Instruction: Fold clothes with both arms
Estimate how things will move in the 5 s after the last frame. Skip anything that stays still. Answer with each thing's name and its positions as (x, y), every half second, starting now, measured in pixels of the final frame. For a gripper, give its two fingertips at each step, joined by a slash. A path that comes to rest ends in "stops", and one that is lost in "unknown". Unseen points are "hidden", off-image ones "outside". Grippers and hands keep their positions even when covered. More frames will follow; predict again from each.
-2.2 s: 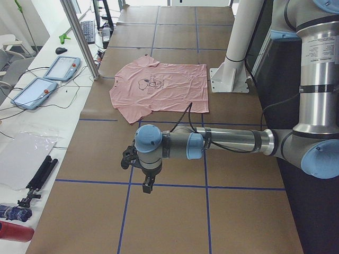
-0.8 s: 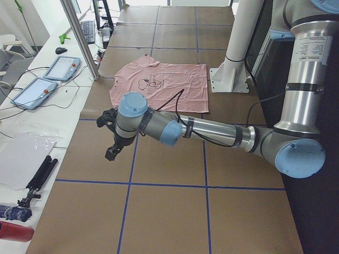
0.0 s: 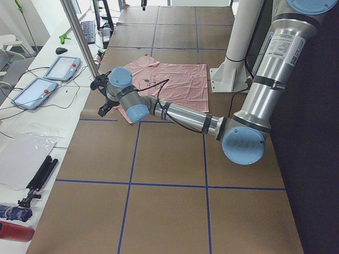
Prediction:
robot's left gripper: (103, 115)/(115, 104) (109, 111)/(119, 99) (112, 112)/(120, 101) stops
robot's right gripper: (144, 11)/(143, 7) (143, 32)/(144, 27) (144, 46)/(146, 42) (142, 51)/(143, 48) (145, 55)/(145, 52) (145, 56)/(146, 53) (145, 56)/(146, 54) (144, 55)/(144, 55) (142, 54)/(142, 54) (141, 61)/(141, 61) (141, 64)/(141, 64)

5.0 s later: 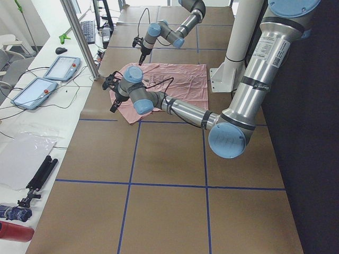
robot's left gripper: (113, 111)/(121, 99) (119, 112)/(125, 100) (122, 117)/(125, 107) (125, 119)/(127, 112) (126, 123)/(129, 117) (128, 124)/(130, 118) (129, 124)/(131, 119) (131, 124)/(132, 120) (131, 119)/(131, 119) (131, 105)/(131, 105) (136, 90)/(136, 90)
robot's right gripper: (141, 65)/(141, 64) (138, 62)/(140, 55) (142, 46)/(142, 40) (143, 43)/(143, 37) stops

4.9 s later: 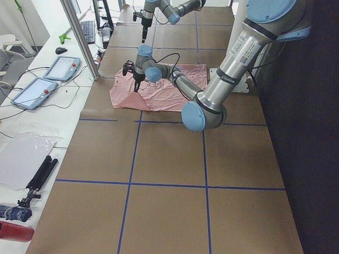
robot's left gripper: (136, 92)/(136, 92) (134, 88)/(134, 88) (135, 87)/(137, 80) (147, 83)/(150, 73) (165, 83)/(167, 72) (186, 91)/(186, 80) (201, 103)/(200, 96) (208, 109)/(206, 102) (208, 112)/(207, 107) (208, 113)/(207, 108) (208, 111)/(207, 111)
robot's right gripper: (143, 43)/(144, 37) (144, 43)/(144, 38) (144, 43)/(145, 38) (157, 48)/(157, 43) (183, 57)/(185, 52) (200, 60)/(202, 56) stops

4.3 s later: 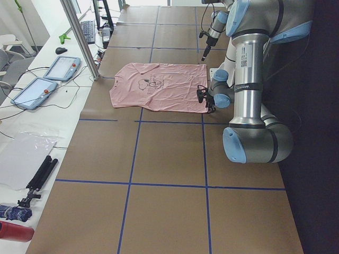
pink T-shirt: (160, 87) (160, 87) (160, 87) (160, 87) (160, 87) (160, 87) (160, 87) (163, 86) (166, 84) (169, 82) (169, 84)
robot's left gripper: (208, 113)/(207, 108) (208, 112)/(207, 110) (208, 111)/(207, 111) (208, 111)/(208, 110) (208, 110)/(208, 110) (208, 110)/(208, 110) (208, 110)/(208, 110) (208, 110)/(208, 110) (208, 109)/(208, 108) (218, 84)/(218, 84) (219, 64)/(219, 63)
robot's right gripper: (203, 61)/(204, 57) (203, 61)/(204, 57) (203, 61)/(204, 57) (203, 64)/(204, 61) (203, 65)/(204, 62) (204, 66)/(205, 63) (205, 67)/(206, 64) (205, 66)/(206, 65) (204, 64)/(204, 64) (207, 45)/(207, 45) (206, 32)/(206, 32)

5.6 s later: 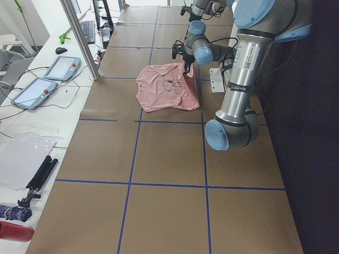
pink T-shirt: (169, 86) (166, 88) (164, 87) (163, 87) stops
robot's left gripper: (186, 74)/(186, 74) (161, 85)/(161, 85) (148, 95)/(148, 95) (142, 108)/(142, 107) (142, 109)/(142, 107) (148, 108)/(151, 99) (170, 108)/(171, 97) (180, 108)/(180, 102) (182, 110)/(182, 105) (184, 112)/(183, 106) (186, 111)/(185, 107)
robot's right gripper: (187, 39)/(187, 39) (166, 47)/(166, 47) (150, 54)/(150, 54) (146, 61)/(146, 61) (145, 61)/(145, 60) (145, 59)/(147, 54) (148, 55)/(149, 49) stops

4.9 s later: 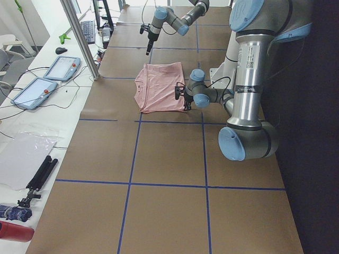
pink T-shirt: (161, 88) (161, 88) (160, 89) (156, 91) (146, 98) (136, 104) stops
robot's left gripper: (185, 111)/(185, 107) (186, 110)/(186, 108) (186, 111)/(186, 111) (168, 117)/(168, 117) (129, 120)/(129, 120) (97, 120)/(98, 119) (97, 124)/(101, 119) (103, 118)/(111, 110) stops
robot's right gripper: (147, 55)/(149, 49) (147, 55)/(149, 49) (147, 55)/(149, 49) (148, 55)/(149, 49) (148, 55)/(149, 49) (147, 55)/(149, 49) (147, 57)/(151, 52) (149, 71)/(154, 67) (154, 82)/(158, 79) (156, 86)/(161, 82) (157, 87)/(161, 83)

